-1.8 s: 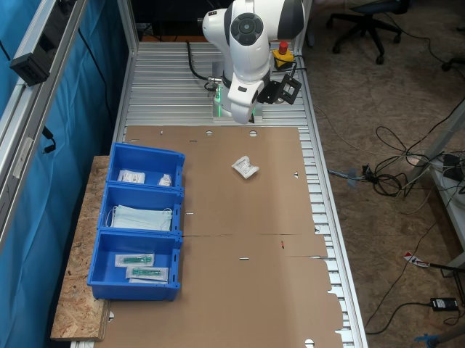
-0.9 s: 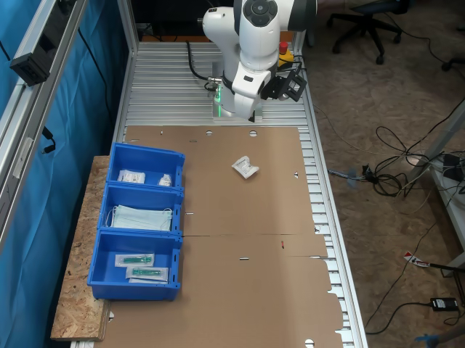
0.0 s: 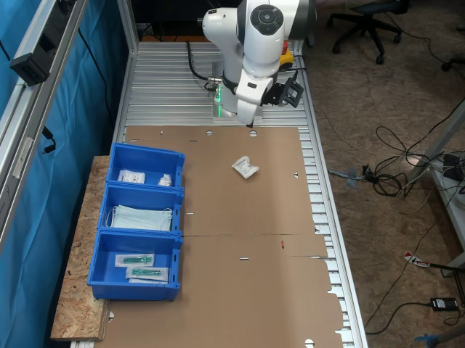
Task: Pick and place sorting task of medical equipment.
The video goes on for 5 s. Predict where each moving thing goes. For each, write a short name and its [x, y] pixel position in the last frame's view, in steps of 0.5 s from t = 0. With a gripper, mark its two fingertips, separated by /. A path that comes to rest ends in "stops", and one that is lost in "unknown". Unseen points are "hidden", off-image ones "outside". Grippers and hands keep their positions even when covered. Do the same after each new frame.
robot gripper: [251, 128]/[256, 108] [248, 138]/[254, 117] [246, 150]/[253, 130] [244, 162]/[251, 143] [241, 167]/[252, 149] [239, 172]/[253, 155] [235, 173]/[252, 157] [233, 172]/[252, 157] [237, 172]/[254, 156] stops

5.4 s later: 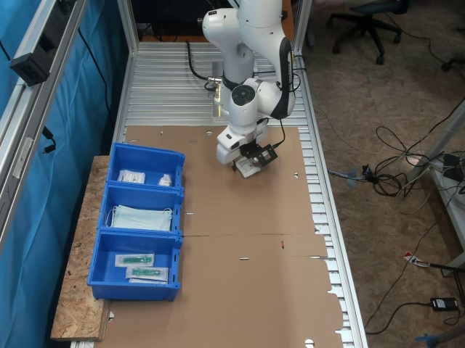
robot gripper: [235, 172]/[252, 157] [235, 173]/[252, 159] [235, 175]/[252, 160] [236, 175]/[253, 161] [237, 175]/[254, 161] [237, 175]/[255, 161] [238, 175]/[254, 162] [241, 173]/[252, 163] [243, 172]/[250, 165] [245, 170]/[250, 166] [250, 168]/[255, 163]

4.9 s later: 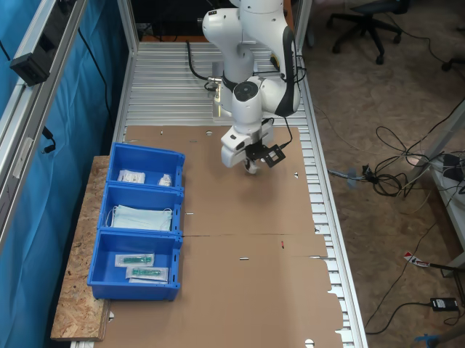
white wrapped gauze packet: [251, 165] [261, 155] [254, 147] [236, 140] [218, 133] [198, 135] [182, 143] [175, 150] [168, 158] [165, 161] [164, 161]
robot gripper: [248, 169]/[253, 165] [258, 161]/[263, 156] [251, 153]/[256, 148] [233, 145]/[238, 141] [214, 138]/[219, 133] [195, 139]/[200, 135] [179, 147]/[184, 142] [172, 154]/[177, 150] [164, 162]/[169, 157] [162, 164]/[167, 160] [161, 165]/[166, 160]

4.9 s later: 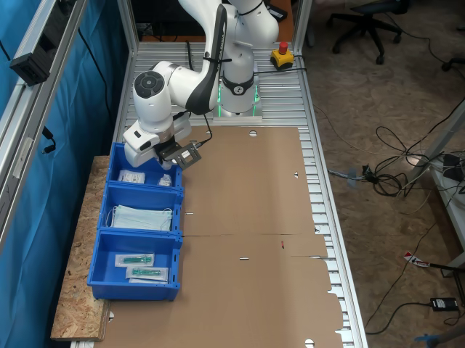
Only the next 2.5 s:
white wrapped gauze packet: [164, 161] [163, 164] [158, 177] stops
robot gripper: [161, 165]/[166, 160] [159, 166]/[168, 159] [154, 171]/[173, 155] [153, 171]/[172, 155] [164, 166]/[183, 149] [198, 150]/[215, 134]

